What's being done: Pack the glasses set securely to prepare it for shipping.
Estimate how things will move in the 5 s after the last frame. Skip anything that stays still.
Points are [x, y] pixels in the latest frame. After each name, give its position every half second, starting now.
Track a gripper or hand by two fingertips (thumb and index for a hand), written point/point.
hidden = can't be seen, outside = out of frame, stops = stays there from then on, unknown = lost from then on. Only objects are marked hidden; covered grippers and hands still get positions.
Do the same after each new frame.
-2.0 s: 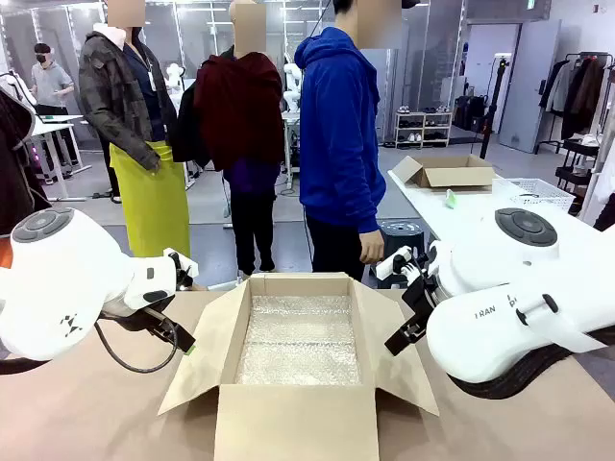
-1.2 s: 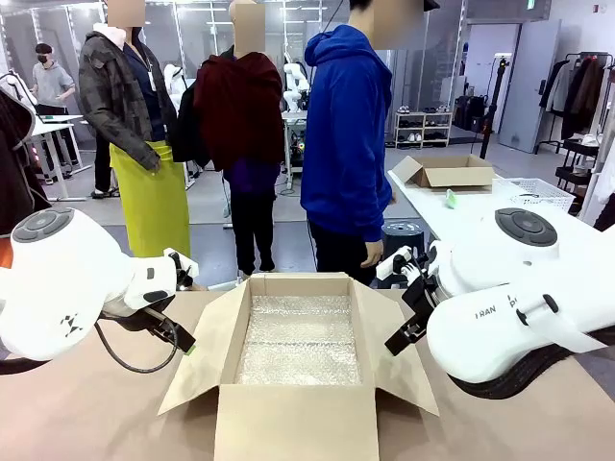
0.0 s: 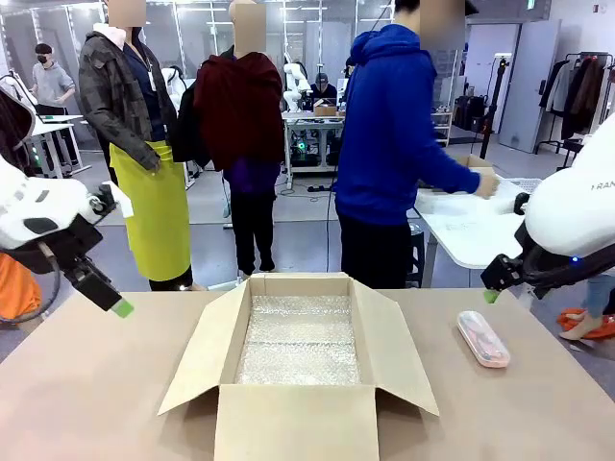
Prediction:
pink glasses case: [482, 339] [482, 339] [482, 339] [482, 339] [482, 339] [482, 339] [484, 340] [486, 335] [490, 317] [476, 287] [426, 266]
green glasses case: hidden hidden hidden [435, 166] [447, 162] [444, 162] [440, 161] [436, 159] [433, 156] [431, 153] hidden
hand on the left: [496, 181]/[497, 189] [529, 183]/[531, 190] [529, 168]/[532, 176] [478, 119]/[487, 126] [450, 147]/[449, 158] [447, 145]/[444, 156] [444, 146]/[440, 157] [443, 145]/[439, 157] [446, 141]/[443, 152] [451, 137]/[450, 147] outside
hand on the right: outside outside outside [423, 164]/[423, 173] [429, 162]/[429, 170] [429, 160]/[427, 168] [426, 158]/[424, 167] [423, 157]/[421, 167] [420, 155]/[418, 165] [418, 154]/[416, 162] outside
robot's right gripper: [536, 298]/[489, 299] [533, 299]/[486, 298] [526, 314]/[480, 307] [511, 317]/[469, 308] [505, 333]/[463, 324] [501, 341]/[460, 333] [495, 347]/[466, 343] [491, 347]/[472, 344] [501, 316]/[473, 314] [492, 286]/[468, 294] [429, 258]/[426, 273]

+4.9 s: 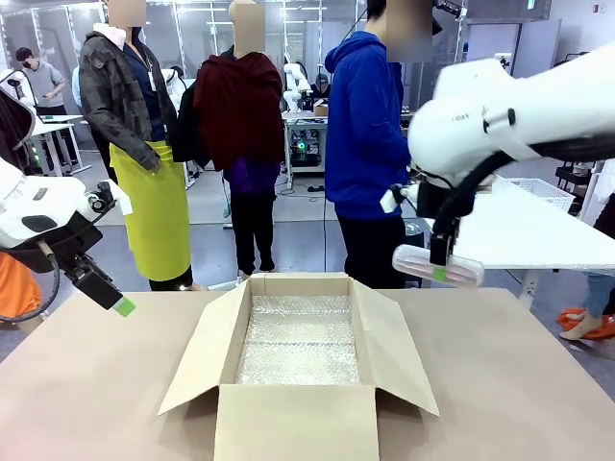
pink glasses case: [438, 266] [377, 268] [326, 273] [314, 292] [302, 310] [297, 320] stops
robot's right gripper: [444, 264]/[437, 278] [371, 254]/[373, 267] [324, 269]/[325, 282] [308, 295]/[308, 308] [303, 312]/[303, 326] [302, 306]/[302, 325] [302, 305]/[302, 325] [302, 305]/[302, 325] [302, 305]/[302, 325] [308, 295]/[309, 313] [334, 268]/[327, 286]

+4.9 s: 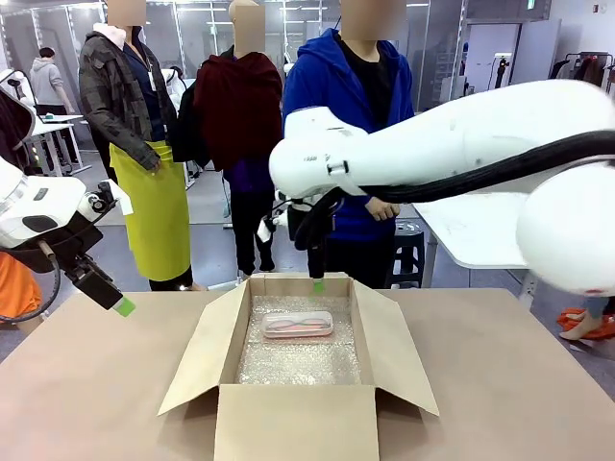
hand on the left: [395, 206]/[395, 215] [379, 206]/[377, 219] [387, 204]/[387, 217] [396, 202]/[397, 215] [400, 201]/[402, 213] [399, 201]/[401, 213] [398, 201]/[401, 213] [398, 201]/[401, 213] [400, 200]/[403, 213] [404, 199]/[407, 211] [408, 197]/[411, 209]
robot's right gripper: [323, 271]/[320, 290] [397, 266]/[377, 283] [463, 299]/[427, 310] [501, 301]/[455, 308] stops

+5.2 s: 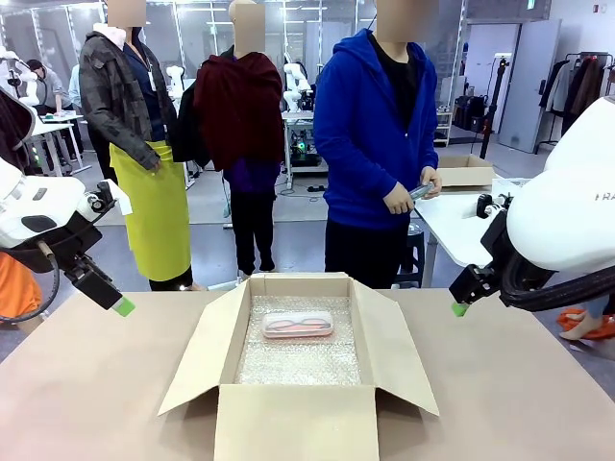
green glasses case: [418, 193] [428, 218] [439, 244] [449, 269] [480, 329] [479, 335] stops
clear bubble wrap sheet: [459, 213] [459, 213] [459, 213] [459, 213] [459, 213] [459, 213] [459, 213] [459, 213] [459, 213] [430, 217] [411, 219]
hand on the left: [409, 196]/[412, 208] [420, 216]/[420, 232] [430, 236]/[428, 255] [440, 256]/[435, 279] [455, 306]/[455, 337] [459, 283]/[450, 298] [394, 257]/[387, 266] [421, 237]/[415, 247] [448, 226]/[456, 228] [431, 194]/[433, 204] [423, 228]/[424, 239]
hand on the right: [425, 183]/[427, 197] [427, 190]/[426, 203] [429, 197]/[425, 208] [431, 204]/[424, 214] [429, 201]/[418, 212] [426, 198]/[416, 206] [431, 182]/[423, 192] [427, 180]/[420, 190] [426, 174]/[424, 184] [428, 181]/[438, 192] [416, 186]/[423, 186]
robot's right gripper: [502, 305]/[457, 311] [502, 305]/[457, 311] [502, 305]/[457, 311] [503, 305]/[457, 311] [503, 305]/[457, 311] [503, 305]/[457, 311] [503, 305]/[457, 311] [516, 285]/[471, 292] [526, 263]/[486, 272] [507, 280]/[474, 290] [506, 279]/[473, 290]

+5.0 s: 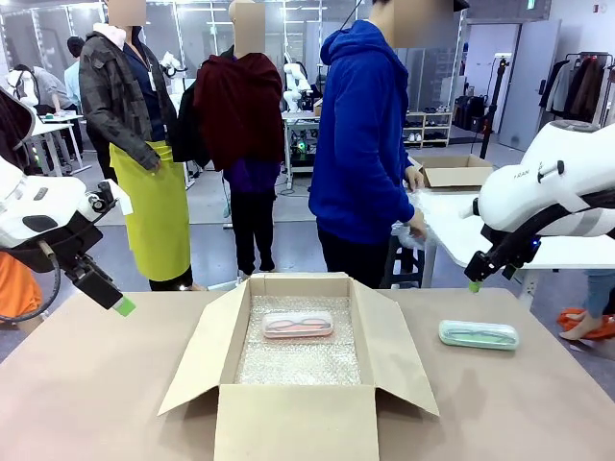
green glasses case: [479, 335] [479, 335] [479, 335] [479, 335] [479, 335] [479, 335] [479, 335] [477, 332] [481, 298] [440, 275] [369, 270]
open cardboard box: [447, 172] [447, 172] [447, 172] [447, 172] [444, 173] [440, 173] [438, 170] [459, 174] [461, 185] [468, 193] [468, 193]
clear bubble wrap sheet: [411, 219] [426, 216] [446, 219] [442, 219] [436, 217] [440, 214] [447, 207] [450, 205] [428, 196] [429, 182] [443, 176]
hand on the left: [423, 228]/[424, 239] [436, 222]/[432, 233] outside outside [456, 233]/[451, 243] [454, 228]/[450, 240] [454, 204]/[451, 215] [449, 197]/[446, 210] [426, 182]/[428, 198] [417, 160]/[419, 170] outside
hand on the right: [416, 186]/[423, 186] [414, 180]/[421, 176] outside outside [430, 179]/[439, 169] [416, 176]/[418, 165] [414, 168]/[418, 159] [417, 168]/[422, 158] [421, 169]/[431, 166] outside outside
robot's right gripper: [506, 279]/[473, 290] [490, 279]/[469, 297] [466, 289]/[481, 316] [467, 303]/[487, 328] [464, 317]/[482, 343] [463, 322]/[479, 348] [469, 332]/[479, 352] [469, 330]/[477, 348] [476, 297]/[479, 313] [439, 276]/[439, 292] [370, 269]/[364, 283]

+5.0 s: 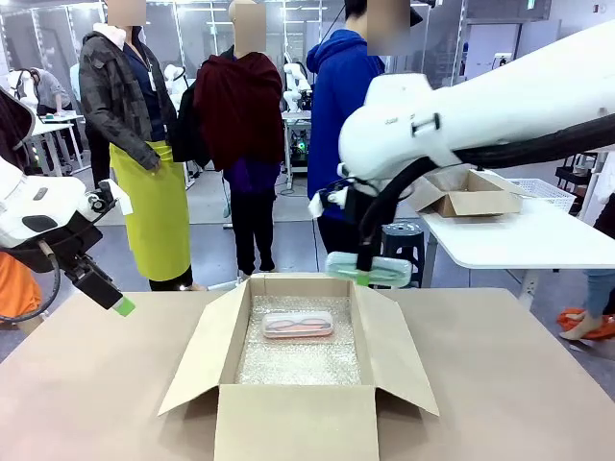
green glasses case: [369, 270] [326, 299] [309, 315] [304, 336] [304, 349] stops
hand on the left: outside [451, 97]/[459, 100] outside outside outside outside outside outside outside [388, 241]/[377, 248] [383, 244]/[372, 251]
robot's right gripper: [370, 269]/[364, 283] [326, 299]/[318, 314] [307, 313]/[298, 329] [305, 337]/[298, 354] [304, 339]/[296, 360] [305, 333]/[295, 358] [306, 333]/[296, 359] [306, 333]/[296, 359] [307, 330]/[297, 354] [321, 306]/[306, 330] [394, 288]/[366, 305]

